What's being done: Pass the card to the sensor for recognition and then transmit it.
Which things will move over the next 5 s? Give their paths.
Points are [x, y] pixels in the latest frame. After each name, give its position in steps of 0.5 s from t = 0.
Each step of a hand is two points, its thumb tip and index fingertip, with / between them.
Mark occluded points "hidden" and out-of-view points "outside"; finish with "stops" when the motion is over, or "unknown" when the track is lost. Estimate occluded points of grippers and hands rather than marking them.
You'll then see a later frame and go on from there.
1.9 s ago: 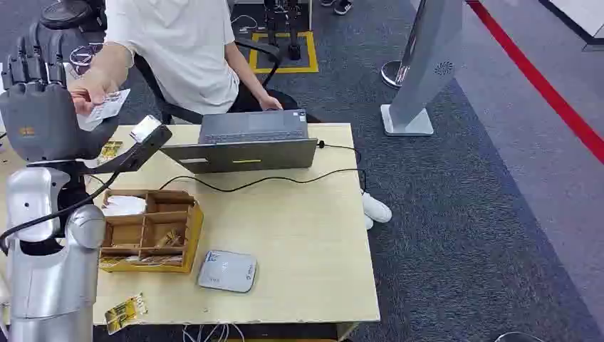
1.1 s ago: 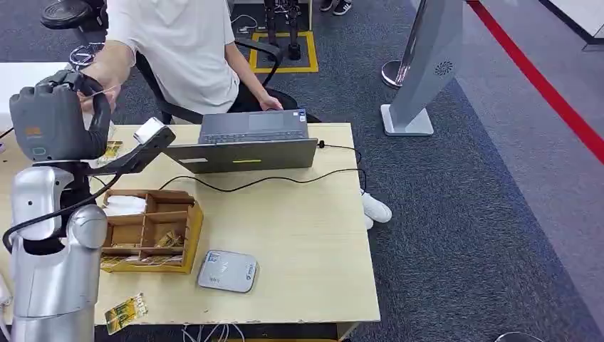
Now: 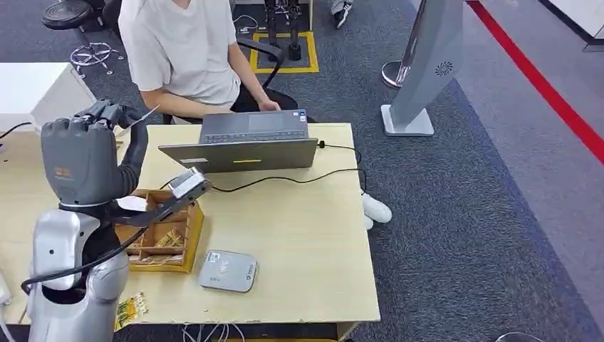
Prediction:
white card: [142, 118] [204, 197] [213, 261] [221, 261] [229, 261] [222, 248] [153, 179] [102, 124] [124, 125] [147, 132] [169, 155]
robot hand: [139, 122]/[135, 114] [200, 198]/[194, 192] [221, 256]/[218, 247] [223, 259]/[220, 249] [226, 261]/[223, 251] [215, 250]/[212, 239] [152, 181]/[147, 171] [102, 123]/[92, 109] [105, 112]/[78, 66] [112, 109]/[73, 37] [140, 145]/[112, 74]
human hand on the left: [229, 112]/[226, 119] [221, 113]/[219, 121] [221, 113]/[219, 121] [225, 113]/[223, 121] [229, 113]/[226, 120] [225, 112]/[221, 121] [191, 106]/[177, 123] [161, 103]/[141, 127] [148, 114]/[136, 131] [143, 129]/[137, 140] [167, 132]/[162, 143]

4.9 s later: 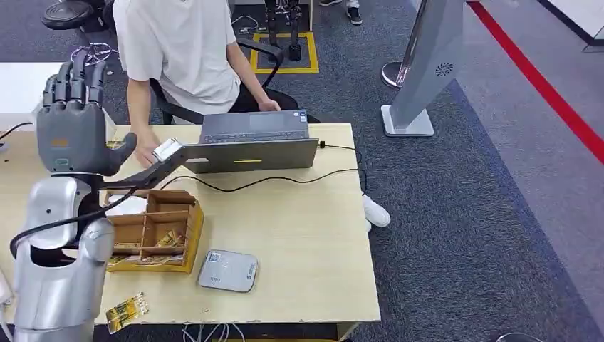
robot hand: [132, 135]/[101, 62] [170, 184]/[157, 118] [191, 236]/[196, 175] [194, 260]/[208, 201] [194, 281]/[207, 222] [192, 319]/[205, 257] [187, 334]/[196, 272] [189, 330]/[196, 268] [199, 322]/[205, 261] [208, 314]/[214, 254] [211, 302]/[213, 243]
human hand on the left: [162, 153]/[157, 165] [185, 48]/[185, 54] [197, 2]/[195, 4] [202, 0]/[197, 0] outside outside outside outside outside outside [210, 119]/[210, 126]

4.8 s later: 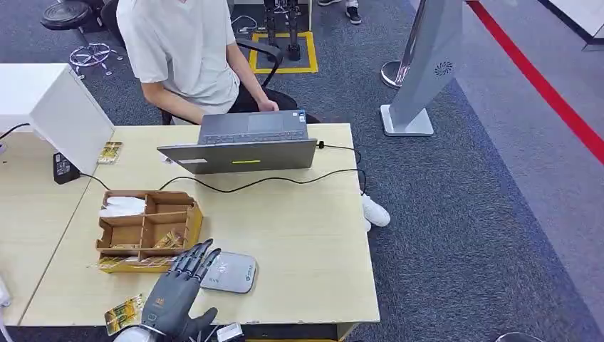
robot hand: [214, 310]/[220, 250] [206, 291]/[202, 232] [196, 275]/[183, 217] [181, 273]/[163, 215] [181, 274]/[163, 215] [179, 274]/[161, 216] [170, 276]/[149, 219] [167, 277]/[146, 221] [159, 278]/[136, 223] [151, 282]/[126, 228] [149, 283]/[124, 230]
human hand on the left: [210, 119]/[210, 127] [211, 118]/[211, 126] [201, 118]/[198, 128] [160, 125]/[148, 138] [171, 145]/[163, 155] [177, 164]/[168, 172] stops

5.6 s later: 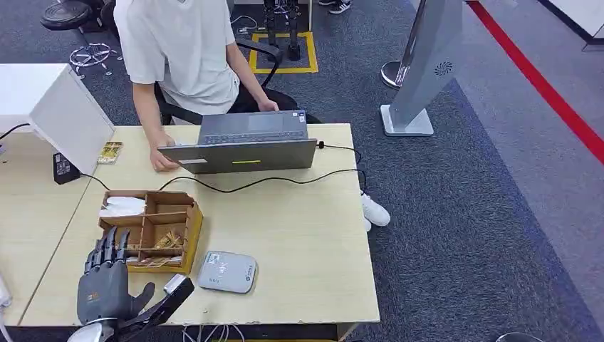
yellow printed card: [119, 261] hidden hidden [142, 260] [146, 259] [144, 252] [141, 234] [125, 183] [100, 124] [119, 117] [134, 132]
cardboard organizer box: [150, 231] [150, 231] [150, 231] [148, 233] [138, 239] stops
robot hand: [151, 283]/[127, 230] [158, 275]/[135, 224] [160, 268]/[145, 236] [160, 262]/[154, 249] [158, 260]/[154, 251] [154, 253]/[150, 244] [147, 235]/[143, 227] [129, 185]/[126, 177] [107, 124]/[103, 116] [118, 116]/[111, 97] [107, 116]/[87, 71]
human hand on the left: [178, 163]/[169, 169] [178, 163]/[169, 169] [178, 163]/[169, 169] [178, 163]/[169, 169] [178, 163]/[169, 169] [178, 163]/[169, 169] [178, 163]/[169, 169] [166, 149]/[152, 158] [136, 122]/[126, 137] [127, 114]/[129, 129] [131, 135]/[130, 151]

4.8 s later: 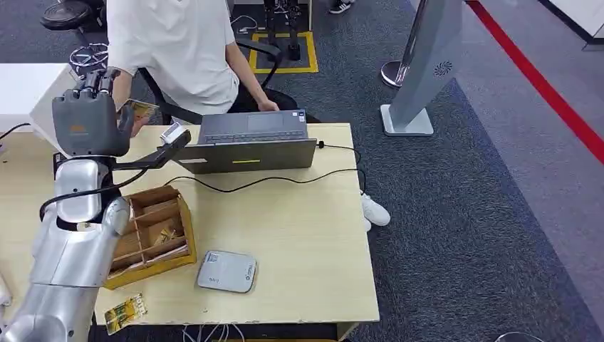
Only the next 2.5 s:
yellow printed card: [138, 111] [128, 165] [123, 205] [122, 235] [122, 259] [122, 259]
robot hand: [127, 107]/[115, 72] [75, 129]/[44, 70] outside outside outside outside
human hand on the left: [138, 113]/[135, 127] [122, 168]/[122, 187] [121, 201]/[122, 222] [131, 218]/[130, 238] [140, 226]/[136, 244] [147, 195]/[137, 209]

